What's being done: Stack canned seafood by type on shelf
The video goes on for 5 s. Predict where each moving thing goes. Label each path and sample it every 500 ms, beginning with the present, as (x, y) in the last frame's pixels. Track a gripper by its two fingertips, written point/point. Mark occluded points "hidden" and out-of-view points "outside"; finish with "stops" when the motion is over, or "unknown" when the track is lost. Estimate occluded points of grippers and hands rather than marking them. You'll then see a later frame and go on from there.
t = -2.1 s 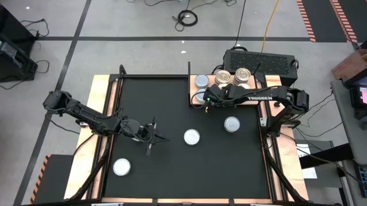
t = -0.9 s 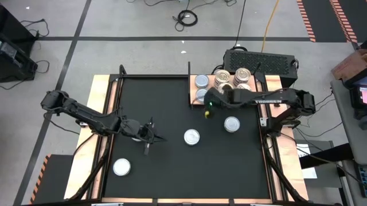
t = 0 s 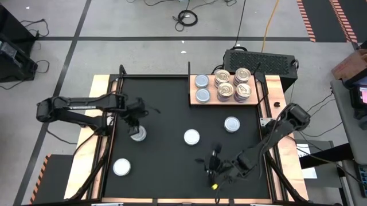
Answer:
small silver seafood can: (138, 133) (138, 133) (138, 133) (138, 133) (140, 136) (148, 136) (162, 130) (180, 108) (200, 83) (210, 72) (204, 67)
left gripper: (131, 136)/(134, 135) (132, 126)/(135, 125) (134, 129)/(136, 129) (134, 132)/(137, 132) (137, 133)/(139, 132) (144, 131)/(146, 130) (156, 124)/(159, 123) (173, 104)/(174, 102) (192, 80)/(193, 79) (202, 70)/(203, 68) (196, 64)/(197, 63)
right gripper: (195, 161)/(196, 159) (194, 164)/(195, 162) (194, 164)/(195, 162) (194, 164)/(195, 162) (195, 167)/(196, 164) (198, 168)/(198, 166) (200, 166)/(201, 164) (202, 155)/(204, 153) (211, 140)/(212, 138) (224, 125)/(225, 123) (232, 117)/(234, 115)

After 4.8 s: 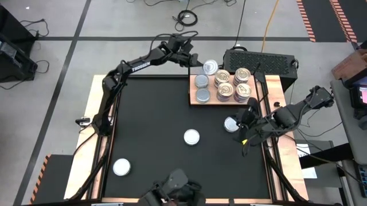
small silver seafood can: (210, 68) (193, 65) (179, 71) (168, 83) (160, 85) (160, 86) (159, 86) (160, 88) (167, 88) (177, 87) (186, 81)
left gripper: (202, 66)/(204, 64) (185, 62)/(186, 61) (171, 65)/(173, 63) (164, 72)/(166, 70) (159, 76)/(161, 74) (154, 81)/(157, 79) (154, 85)/(156, 82) (155, 86)/(157, 84) (161, 85)/(163, 83) (170, 84)/(172, 82) (179, 78)/(181, 76)
right gripper: (231, 118)/(232, 116) (235, 116)/(237, 114) (236, 115)/(238, 113) (232, 117)/(234, 114) (228, 119)/(230, 116) (226, 122)/(228, 119) stops

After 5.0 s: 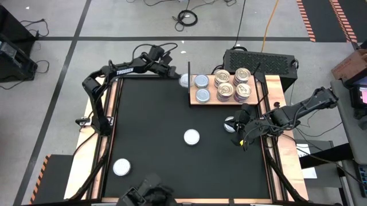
small silver seafood can: (186, 81) (194, 79) (201, 77) stops
left gripper: (179, 78)/(181, 76) (187, 77)/(188, 75) (193, 75)/(194, 73) (194, 75)/(195, 73) (194, 75)/(195, 73) (194, 75)/(196, 74) (194, 76)/(196, 74) (193, 75)/(194, 72) (187, 70)/(188, 67) (179, 83)/(180, 81) (172, 100)/(174, 98)

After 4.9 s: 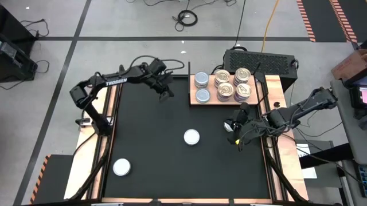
small silver seafood can: (192, 137) (192, 137) (192, 137) (192, 137) (192, 137) (192, 137) (192, 137) (191, 138) (189, 140) (187, 134) (184, 125)
left gripper: (171, 97)/(174, 95) (176, 111)/(177, 109) (182, 123)/(183, 120) (186, 129)/(188, 127) (187, 131)/(189, 129) (187, 133)/(190, 131) (187, 134)/(189, 132) (187, 134)/(189, 132) (188, 134)/(190, 133) (185, 128)/(188, 126) (182, 119)/(184, 117)
right gripper: (223, 122)/(225, 119) (216, 115)/(218, 112) (213, 114)/(214, 112) (212, 117)/(213, 114) (211, 119)/(212, 116) (210, 121)/(211, 118) (210, 122)/(211, 120) (211, 124)/(212, 122) (210, 126)/(211, 124) stops

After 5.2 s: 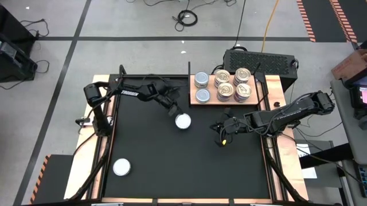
small silver seafood can: (183, 121) (180, 112) (180, 104) (180, 96) stops
left gripper: (181, 115)/(183, 113) (177, 106)/(179, 104) (178, 98)/(180, 97) (177, 90)/(179, 88) (175, 86)/(177, 84) (173, 88)/(175, 86) (170, 92)/(172, 89) (172, 95)/(175, 93) stops
right gripper: (209, 128)/(210, 125) (209, 126)/(210, 124) (208, 124)/(210, 121) (208, 122)/(209, 119) (208, 121)/(210, 119) (209, 121)/(211, 118) (210, 118)/(210, 116) stops

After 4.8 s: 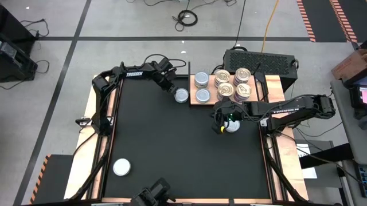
small silver seafood can: (181, 96) (178, 96) (174, 92) (171, 90) (170, 90) (170, 90) (170, 90) (170, 90) (172, 91) (173, 92) (175, 91)
left gripper: (174, 95)/(177, 93) (173, 94)/(175, 92) (169, 88)/(171, 87) (166, 86)/(168, 84) (166, 87)/(168, 85) (167, 87)/(169, 85) (166, 87)/(168, 85) (165, 87)/(168, 86) (166, 89)/(169, 87) (168, 89)/(170, 87) (170, 88)/(171, 86)

